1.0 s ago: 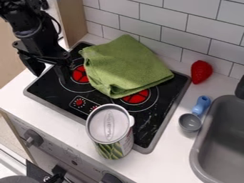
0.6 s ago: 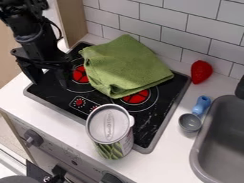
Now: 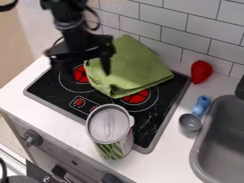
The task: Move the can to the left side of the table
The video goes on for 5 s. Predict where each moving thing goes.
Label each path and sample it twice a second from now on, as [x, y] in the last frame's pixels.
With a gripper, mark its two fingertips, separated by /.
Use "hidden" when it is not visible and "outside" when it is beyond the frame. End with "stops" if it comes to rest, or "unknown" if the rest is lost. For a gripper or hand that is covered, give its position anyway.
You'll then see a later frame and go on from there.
green bean can: [110, 131] [110, 131] [110, 131] [110, 131] [110, 131] [108, 131] [98, 130] [83, 120] [66, 111] [50, 102] [37, 94]
black robot gripper: [70, 83]/[108, 75] [110, 94]/[148, 78] [138, 123]/[170, 99] [155, 151]/[181, 121] [142, 159]/[166, 127] [128, 164]/[150, 131] [115, 157]/[136, 125] [95, 145]/[116, 114] [74, 135]/[96, 106] [55, 125]/[77, 98] [37, 116]/[62, 92]

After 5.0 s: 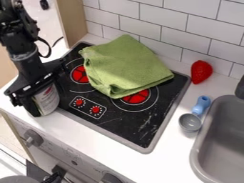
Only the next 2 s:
green bean can: [37, 94] [31, 89] stops
black robot gripper: [37, 116]/[62, 92] [38, 108]/[69, 92] [55, 105]/[87, 91] [72, 103]/[105, 90] [89, 100]/[124, 89]

